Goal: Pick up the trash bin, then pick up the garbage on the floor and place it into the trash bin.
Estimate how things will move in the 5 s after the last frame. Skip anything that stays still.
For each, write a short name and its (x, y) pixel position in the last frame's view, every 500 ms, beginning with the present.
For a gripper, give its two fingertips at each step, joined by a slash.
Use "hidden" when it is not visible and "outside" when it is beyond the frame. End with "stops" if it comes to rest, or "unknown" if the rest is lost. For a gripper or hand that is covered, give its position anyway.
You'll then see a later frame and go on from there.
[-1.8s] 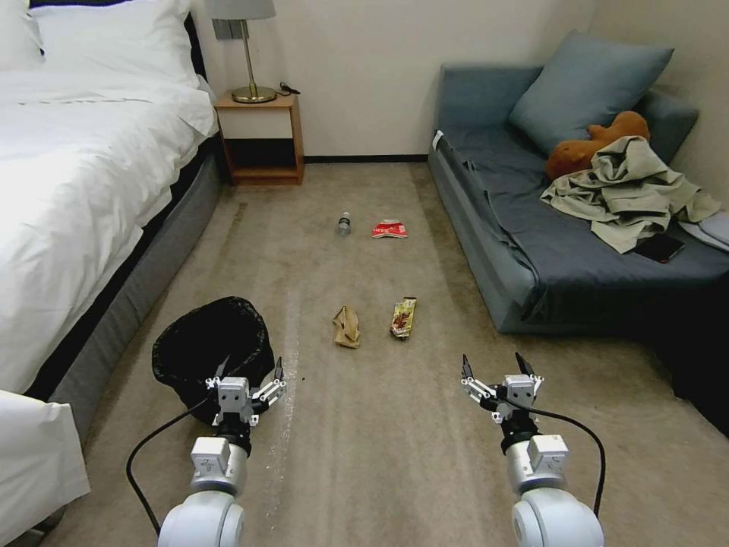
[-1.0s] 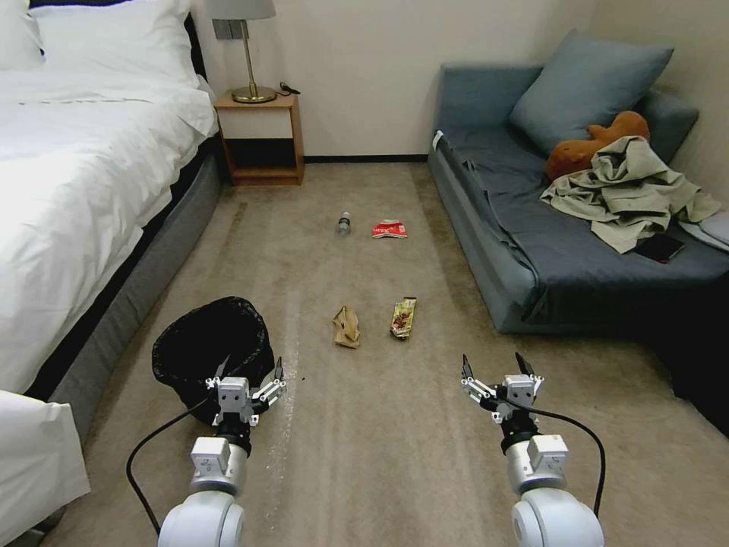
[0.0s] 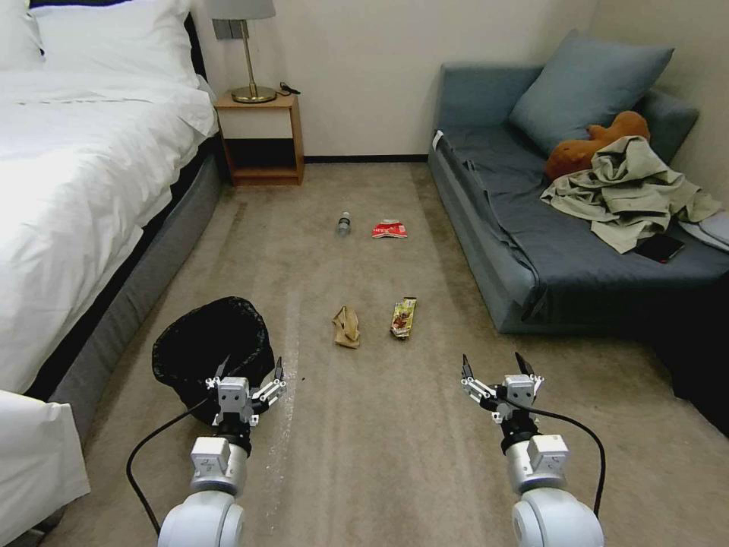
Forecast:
robot's left gripper: (229, 361)/(281, 363) (226, 357)/(278, 359) (190, 317)/(244, 318) (173, 307)/(228, 307) (174, 307)/(229, 307) (179, 311)/(234, 312) (190, 310)/(242, 310) (178, 300)/(234, 300) (142, 294)/(201, 286) (105, 341)/(158, 322) (95, 358)/(149, 343)
robot's right gripper: (518, 358)/(466, 360) (519, 357)/(467, 358) (534, 343)/(479, 345) (553, 333)/(493, 339) (550, 335)/(490, 343) (546, 335)/(487, 342) (531, 327)/(475, 337) (541, 329)/(482, 339) (547, 330)/(487, 340) (532, 328)/(474, 340) (530, 333)/(473, 345)

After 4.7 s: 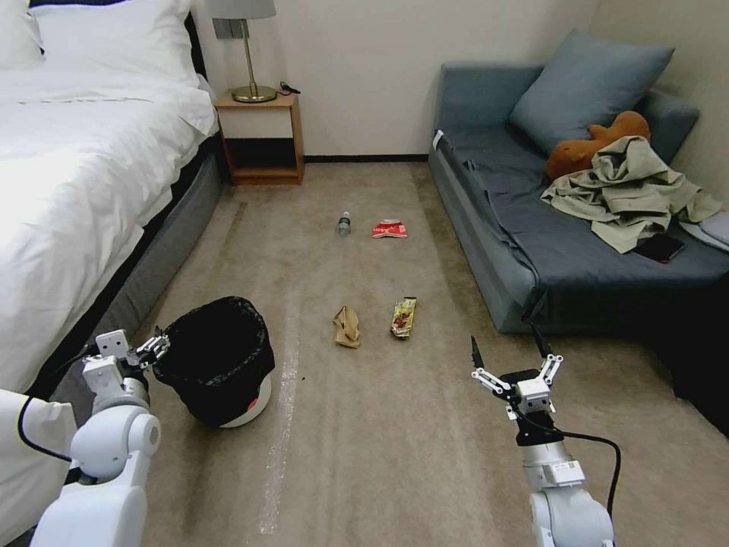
trash bin with black liner: (214, 361) (214, 361) (214, 361) (215, 361) (218, 360) (216, 356) (223, 331) (229, 335) (232, 362) (234, 359) (236, 357)
robot's left gripper: (102, 347)/(158, 331) (110, 357)/(160, 344) (131, 352)/(178, 341) (143, 357)/(180, 347) (162, 351)/(174, 348) (167, 346)/(171, 345) (168, 295)/(171, 294) (174, 309)/(177, 309) (177, 339)/(180, 338) stops

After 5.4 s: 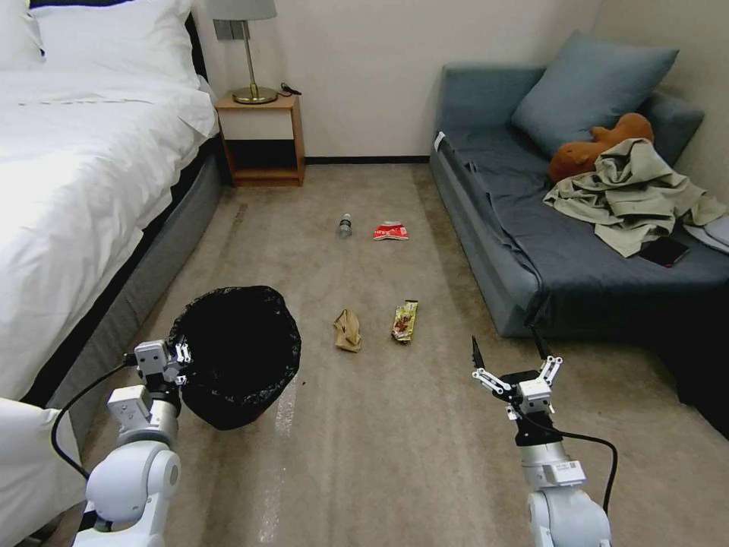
yellow snack wrapper: (404, 321) (406, 330) (407, 338) (409, 349) (410, 363) (413, 384) (416, 404) (419, 425) (420, 433) stops
crumpled brown paper bag: (347, 330) (347, 341) (346, 350) (347, 361) (345, 376) (345, 397) (344, 419) (344, 440) (344, 449) stops
robot's right gripper: (532, 331)/(475, 342) (531, 331)/(474, 342) (530, 331)/(474, 342) (530, 332)/(474, 343) (530, 332)/(474, 343) (529, 332)/(473, 344) (530, 332)/(473, 344) (529, 330)/(472, 342) (529, 330)/(472, 341) (509, 324)/(459, 333) (472, 396)/(431, 406)

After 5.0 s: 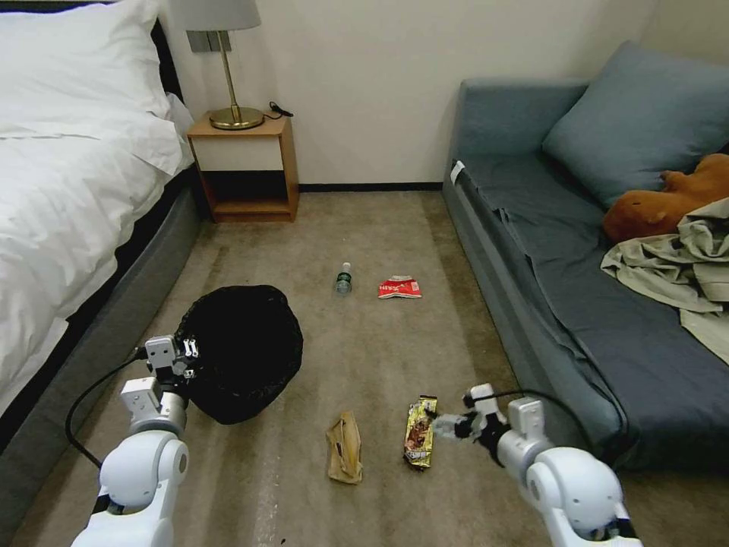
yellow snack wrapper: (420, 433) (420, 433) (420, 433) (418, 433) (417, 432) (414, 432) (421, 422) (405, 394) (335, 365) (266, 335) (236, 328)
robot's right gripper: (472, 396)/(431, 406) (449, 424)/(414, 432) (447, 421)/(414, 427) (447, 430)/(414, 438) (435, 431)/(403, 440) (429, 432)/(413, 437) (424, 436)/(424, 436) (458, 360)/(458, 360) (388, 293)/(388, 293) (278, 334)/(278, 334) (248, 327)/(248, 327)

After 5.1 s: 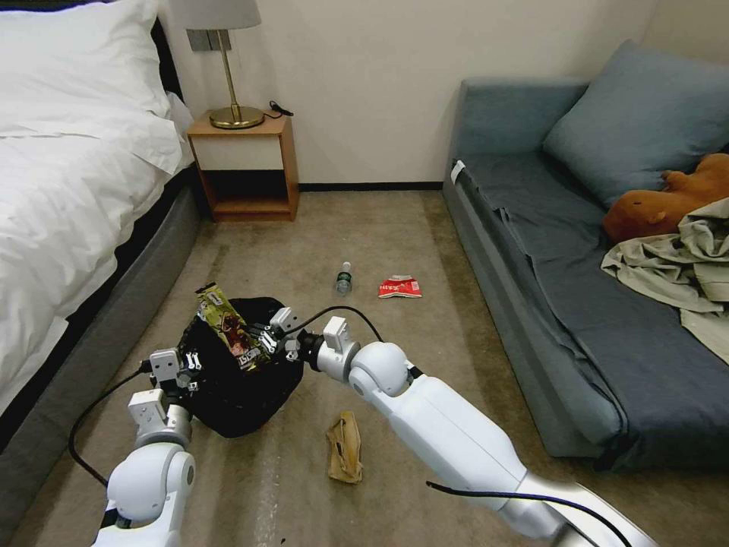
yellow snack wrapper: (232, 328) (233, 364) (227, 369) (220, 375) stops
robot's right gripper: (246, 328)/(246, 329) (253, 341)/(248, 347) (263, 310)/(240, 335) (401, 298)/(368, 323) (360, 389)/(336, 426) (348, 424)/(326, 463) (347, 434)/(324, 472) (353, 439)/(331, 477) (363, 438)/(342, 474) (361, 445)/(347, 471) (358, 448)/(355, 454)

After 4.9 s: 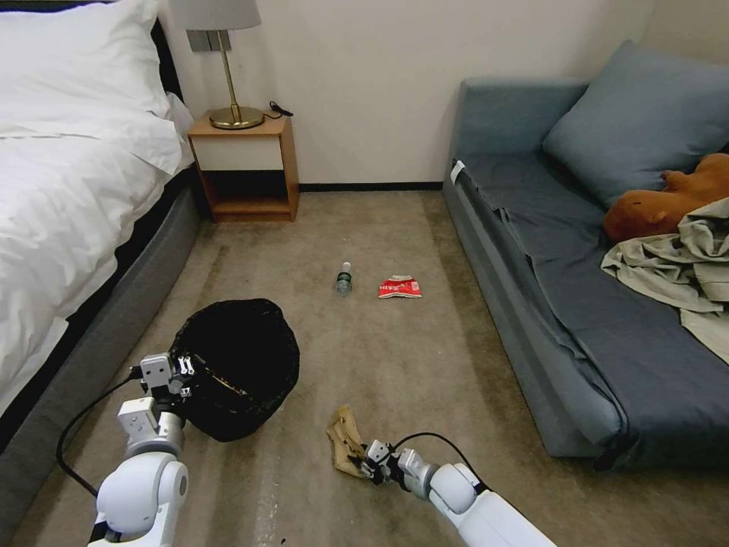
trash bin with black liner: (235, 368) (236, 367) (235, 366) (235, 364) (234, 364) (236, 365) (237, 366) (237, 365) (238, 364) (242, 362) (247, 356)
yellow snack wrapper: (220, 379) (221, 378) (220, 378) (221, 376) (220, 375) (222, 377) (223, 378) (223, 378) (224, 378) (228, 376) (232, 370)
crumpled brown paper bag: (349, 443) (347, 444) (380, 396) (405, 338) (352, 334) (286, 344) (262, 351) (251, 370) (242, 385) (245, 382) (251, 376)
robot's left gripper: (180, 345)/(183, 345) (181, 345)/(184, 344) (181, 343)/(184, 343) (180, 340)/(183, 340) (180, 341)/(184, 340) (182, 342)/(186, 341) (186, 343)/(189, 342) (185, 343)/(188, 343) (185, 343)/(188, 342) (189, 339)/(192, 339) (197, 329)/(200, 329)
robot's right gripper: (358, 449)/(352, 459) (359, 450)/(358, 450) (374, 405)/(374, 405) (432, 349)/(431, 350) (373, 332)/(372, 333) (300, 343)/(300, 344) (270, 362)/(270, 363) (266, 351)/(262, 359) (277, 329)/(259, 360) (416, 200)/(376, 233) (572, 230)/(508, 239)

